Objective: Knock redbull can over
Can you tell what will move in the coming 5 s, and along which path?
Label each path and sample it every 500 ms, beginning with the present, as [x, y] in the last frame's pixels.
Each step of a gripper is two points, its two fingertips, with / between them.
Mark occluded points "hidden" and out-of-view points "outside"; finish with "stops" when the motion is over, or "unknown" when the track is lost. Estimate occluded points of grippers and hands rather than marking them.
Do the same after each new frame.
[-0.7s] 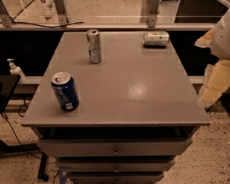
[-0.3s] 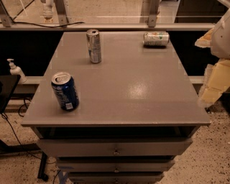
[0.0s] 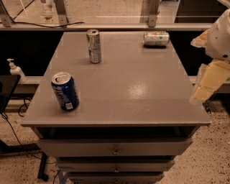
robot gripper: [193, 102]/[191, 43] [167, 93]/[172, 42] [149, 88]/[158, 43] [135, 86]/[145, 45] [125, 81]/[138, 43] [116, 76]/[132, 40] [106, 70]/[125, 38] [96, 65]/[118, 39] [88, 61]/[110, 40] [84, 55]/[101, 42] [89, 52]/[98, 44]

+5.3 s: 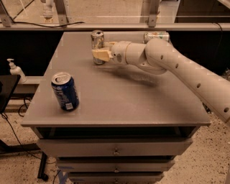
slim silver Red Bull can: [98, 47] [106, 43] [113, 36] [120, 41] [124, 52] [126, 61] [128, 65] [130, 68] stops
robot gripper: [92, 52]/[100, 45] [101, 49]/[108, 41] [109, 43]/[115, 34] [117, 49]/[121, 38] [123, 60]/[124, 48] [127, 69]/[125, 57] [130, 73]/[127, 59] [132, 76]/[128, 61] [139, 84]/[124, 53] [142, 88]/[128, 47] [151, 82]/[142, 43]

